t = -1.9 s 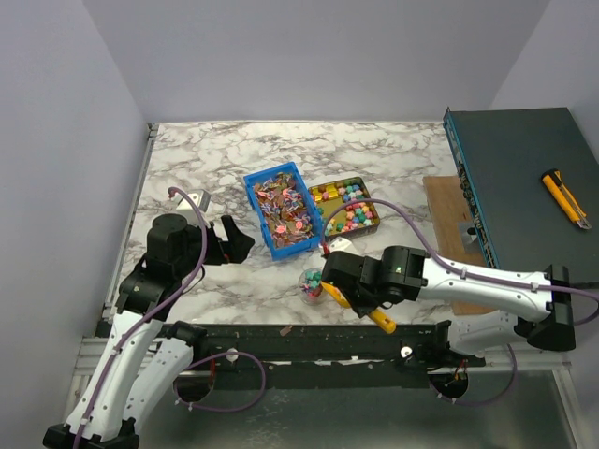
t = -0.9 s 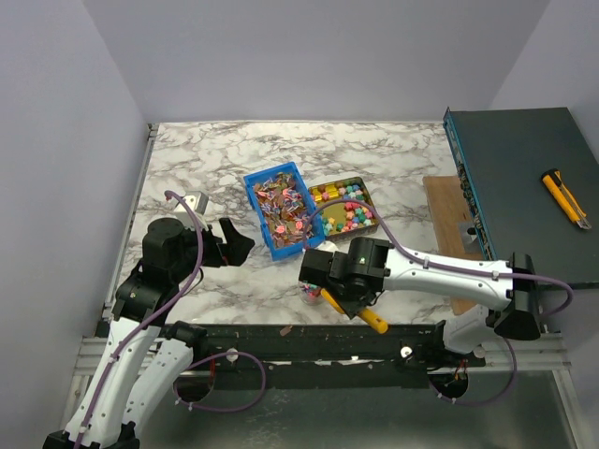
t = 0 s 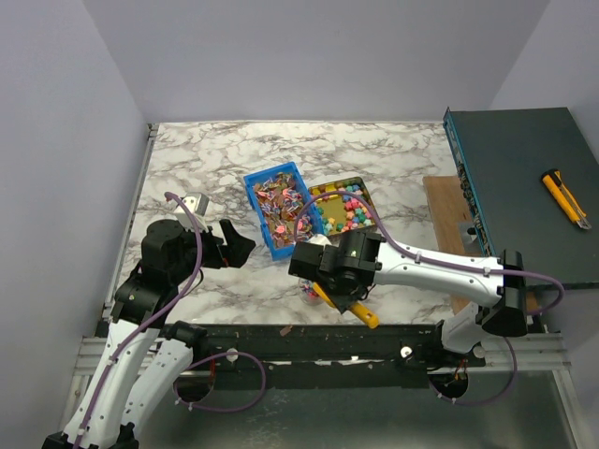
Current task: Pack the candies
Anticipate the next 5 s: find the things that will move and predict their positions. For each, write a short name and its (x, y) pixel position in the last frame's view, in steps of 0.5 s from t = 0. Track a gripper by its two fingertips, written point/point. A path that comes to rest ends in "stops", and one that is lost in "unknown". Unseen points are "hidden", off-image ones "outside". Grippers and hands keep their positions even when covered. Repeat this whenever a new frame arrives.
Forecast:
yellow plastic scoop: (341, 298) (342, 299) (335, 307) (335, 288) (351, 265) (371, 249) (387, 248) (395, 246) stops
robot's right gripper: (345, 306)/(351, 301) (347, 305)/(352, 300) (337, 317)/(343, 312) (333, 290)/(339, 286) (356, 261)/(363, 258) (369, 253)/(376, 252) (385, 252)/(392, 253) (392, 251)/(399, 253) (391, 250)/(398, 252) (385, 241)/(404, 246) (369, 235)/(398, 239)

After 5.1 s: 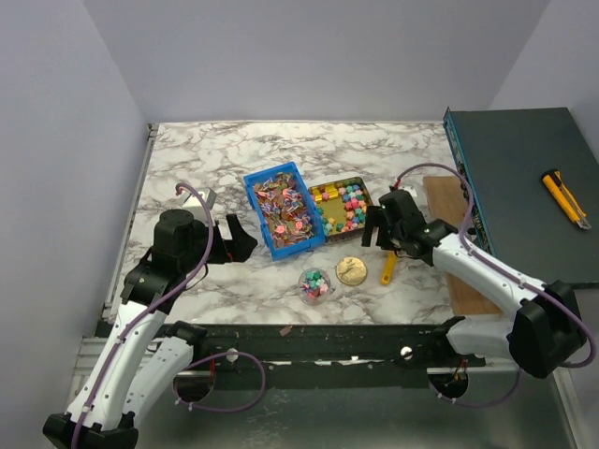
round gold lid: (351, 271) (351, 271) (351, 271) (351, 272) (349, 274) (351, 275) (340, 271) (322, 280) (316, 283) stops
robot's right gripper: (364, 238)/(393, 241) (340, 259)/(371, 256) (338, 265)/(369, 262) (336, 270)/(366, 267) (334, 272)/(361, 267) (339, 270)/(364, 266) (325, 266)/(352, 259) (304, 277)/(330, 266) (301, 283)/(326, 271) (299, 286)/(323, 274) (297, 285)/(322, 274)

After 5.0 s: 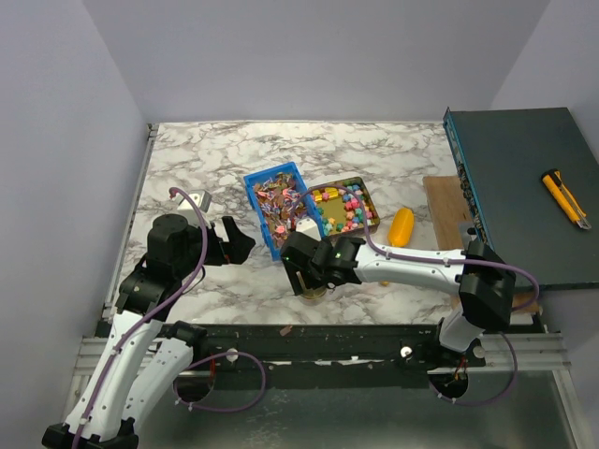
robot's left gripper: (224, 239)/(254, 240) (224, 239)/(254, 240) (224, 239)/(254, 240) (224, 239)/(254, 240) (224, 239)/(254, 240) (224, 239)/(254, 240) (229, 242)/(259, 245) (249, 264)/(276, 270) (272, 285)/(297, 298) (284, 295)/(311, 313) (287, 297)/(311, 318)
robot's right gripper: (297, 285)/(322, 274) (299, 285)/(324, 274) (302, 285)/(328, 275) (302, 286)/(327, 276) (300, 287)/(329, 276) (300, 289)/(331, 277) (300, 281)/(331, 269) (317, 280)/(349, 269) (327, 281)/(358, 270) stops

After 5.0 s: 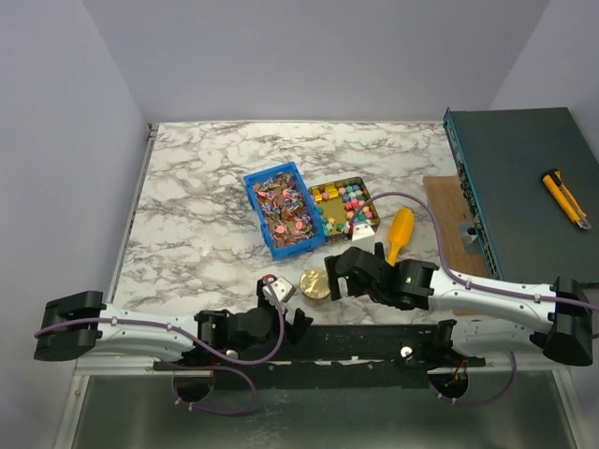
round gold lid: (314, 283) (315, 283) (316, 283) (326, 275) (345, 261) (356, 254) stops
robot's left gripper: (287, 297)/(312, 318) (294, 293)/(320, 313) (296, 285)/(322, 304) (302, 280)/(328, 298) (308, 277)/(329, 293) (316, 282)/(335, 302) (316, 283)/(335, 303) stops
robot's right gripper: (330, 283)/(362, 273) (330, 284)/(362, 274) (333, 284)/(365, 275) (336, 286)/(367, 277) (338, 285)/(367, 277) (338, 284)/(365, 277) (341, 264)/(373, 260) (342, 255)/(373, 253) (344, 251)/(374, 251) stops

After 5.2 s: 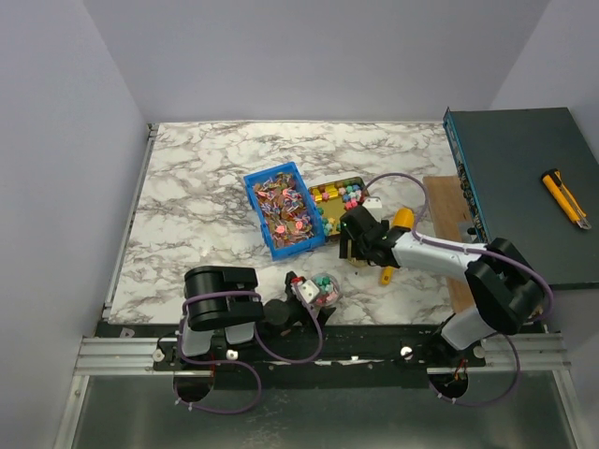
round gold lid: (357, 254) (354, 260) (344, 273) (333, 286) (329, 291) (327, 291) (325, 292) stops
robot's left gripper: (315, 284)/(336, 308) (313, 286)/(334, 310) (312, 286)/(332, 310) (308, 289)/(329, 313) (307, 291)/(328, 314) (305, 291)/(327, 313) stops
robot's right gripper: (346, 249)/(372, 249) (344, 249)/(370, 247) (328, 273)/(353, 265) (319, 289)/(344, 278) (315, 291)/(340, 280) (313, 291)/(338, 279) (311, 293)/(335, 281) (310, 294)/(335, 282) stops

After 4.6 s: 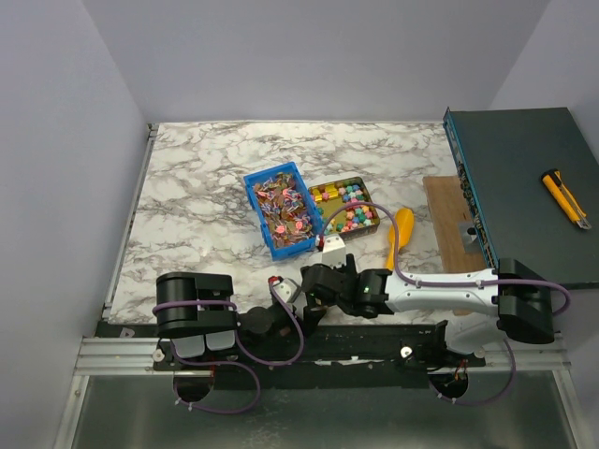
robot's left gripper: (303, 288)/(326, 309) (302, 289)/(325, 310) (302, 289)/(325, 310) (302, 289)/(325, 310) (302, 290)/(325, 310) (304, 292)/(326, 314) (314, 289)/(336, 312) (321, 284)/(342, 307) stops
robot's right gripper: (309, 292)/(337, 283) (309, 293)/(340, 283) (310, 286)/(338, 278) (318, 286)/(328, 283) (311, 287)/(322, 284) (315, 288)/(328, 283) (323, 286)/(338, 281) (331, 288)/(348, 283) (339, 277)/(352, 275) (333, 279)/(340, 278) (336, 280)/(340, 280)

